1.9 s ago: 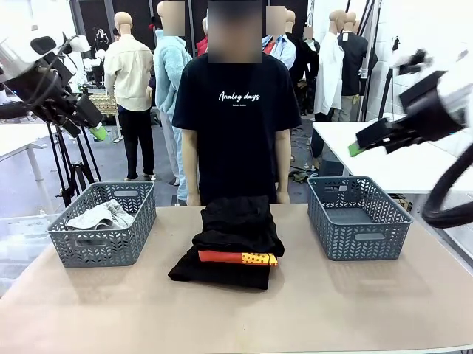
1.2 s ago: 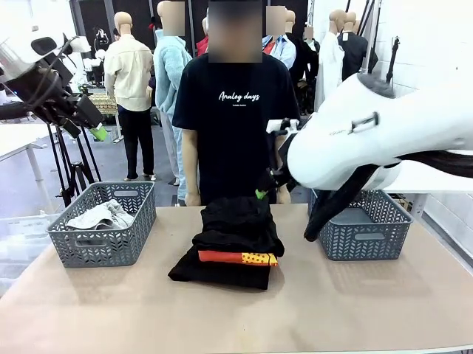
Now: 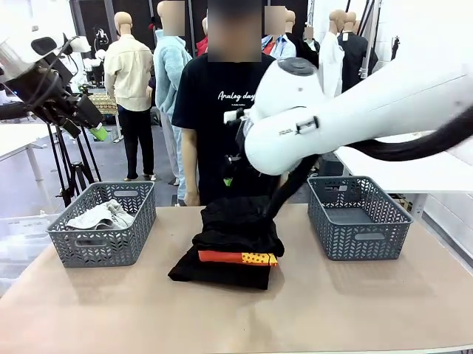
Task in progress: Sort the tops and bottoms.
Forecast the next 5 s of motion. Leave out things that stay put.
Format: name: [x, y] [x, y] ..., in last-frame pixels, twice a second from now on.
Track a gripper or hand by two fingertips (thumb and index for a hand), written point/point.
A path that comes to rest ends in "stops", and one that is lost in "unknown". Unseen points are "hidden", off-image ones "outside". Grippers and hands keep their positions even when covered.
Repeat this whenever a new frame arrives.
black trousers: [238, 226] [238, 226] [238, 226] [238, 226] [238, 226] [239, 228] [239, 227] [239, 223] [239, 218] [239, 213] [239, 211]
robot's right gripper: [255, 175]/[227, 182] [249, 186]/[222, 194] [257, 186]/[229, 192] [261, 199]/[233, 202] [257, 213]/[229, 217] [257, 220]/[231, 224] [250, 223]/[238, 225] [244, 222]/[242, 223] [243, 221]/[241, 221] [237, 187]/[235, 187] [238, 157]/[236, 157]

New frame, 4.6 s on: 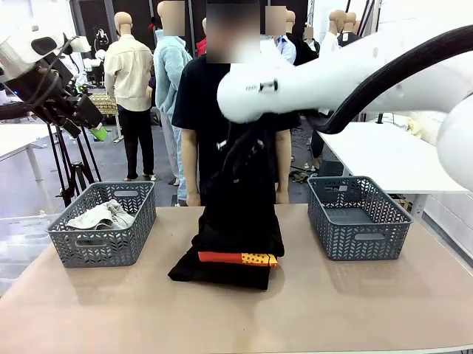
black trousers: [239, 212] [239, 210] [239, 208] [240, 186] [237, 169] [234, 161] [235, 161] [235, 161] [235, 161] [235, 161] [237, 154]
hand on the right: [277, 207]/[282, 215] [277, 207]/[281, 215] [277, 207]/[281, 215] [277, 207]/[281, 215] [277, 207]/[281, 215] [277, 207]/[281, 215] [277, 207]/[281, 215] [277, 207]/[281, 215] [278, 207]/[282, 215] [289, 200]/[294, 206] [306, 179]/[314, 183]
robot's right gripper: [238, 174]/[236, 174] [239, 159]/[237, 159] [240, 162]/[237, 162] [242, 129]/[240, 129] [233, 113]/[230, 114] [231, 102]/[229, 102] stops

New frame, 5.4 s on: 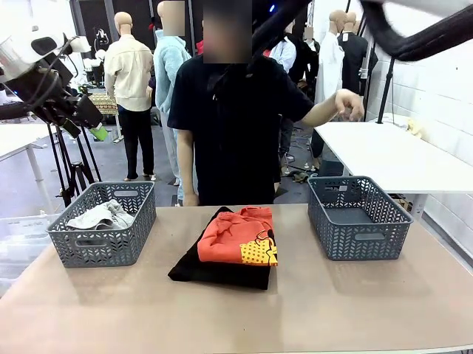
black trousers: [247, 125] [309, 90] [288, 102] [268, 114] [251, 124] [267, 129] [323, 117] [302, 126] [314, 138] [338, 150] [344, 151]
hand on the right: [343, 116]/[353, 120] [345, 119]/[351, 133] [340, 123]/[347, 138] [335, 126]/[342, 142] [330, 129]/[338, 147] [328, 131]/[336, 148] [328, 132]/[336, 149] [329, 133]/[337, 150] outside outside outside
robot's right gripper: [251, 65]/[248, 65] [297, 20]/[294, 20] [276, 36]/[274, 36] [254, 51]/[251, 51] [254, 52]/[251, 51] [265, 55]/[262, 55] [329, 40]/[326, 39] [312, 47]/[310, 47] [353, 89]/[350, 88] [357, 89]/[354, 88] [357, 91]/[355, 90]

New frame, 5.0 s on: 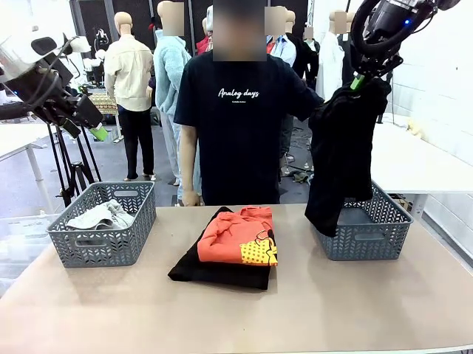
black trousers: [344, 151] [351, 147] [358, 143] [367, 156] [360, 179] [359, 194] [354, 203] [351, 210] [350, 214] stops
robot's right gripper: [357, 91]/[355, 90] [361, 90]/[359, 89] [367, 65]/[365, 64] [376, 96]/[373, 96] [374, 140]/[371, 139] [371, 169]/[369, 169] [364, 173]/[362, 172] [346, 184]/[344, 183] [349, 202]/[347, 202] [353, 200]/[346, 200] [362, 192]/[341, 192]

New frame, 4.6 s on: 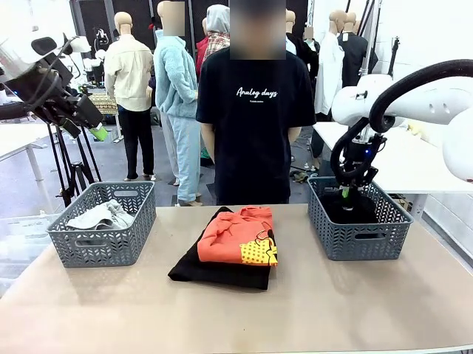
robot's right gripper: [355, 198]/[345, 198] [364, 191]/[340, 191] [369, 195]/[341, 194] [367, 192]/[339, 190] [367, 192]/[339, 190] [365, 189]/[338, 188] [355, 152]/[329, 155] [359, 145]/[333, 148] [334, 146]/[311, 150] [325, 110]/[304, 115] [325, 118]/[307, 123]

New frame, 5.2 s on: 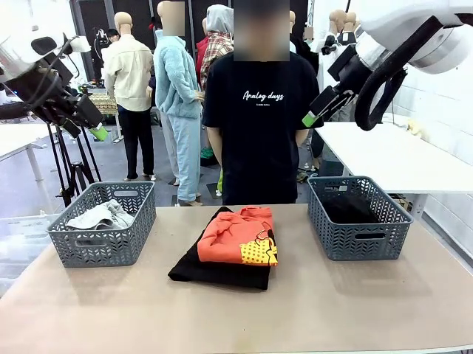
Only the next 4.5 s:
robot's left gripper: [103, 137]/[79, 134] [103, 137]/[79, 134] [103, 137]/[79, 134] [126, 157]/[103, 154] [137, 166]/[115, 164] [170, 180]/[150, 176] [217, 195]/[198, 191] [219, 199]/[199, 196] [233, 211]/[213, 206] [241, 226]/[220, 220]

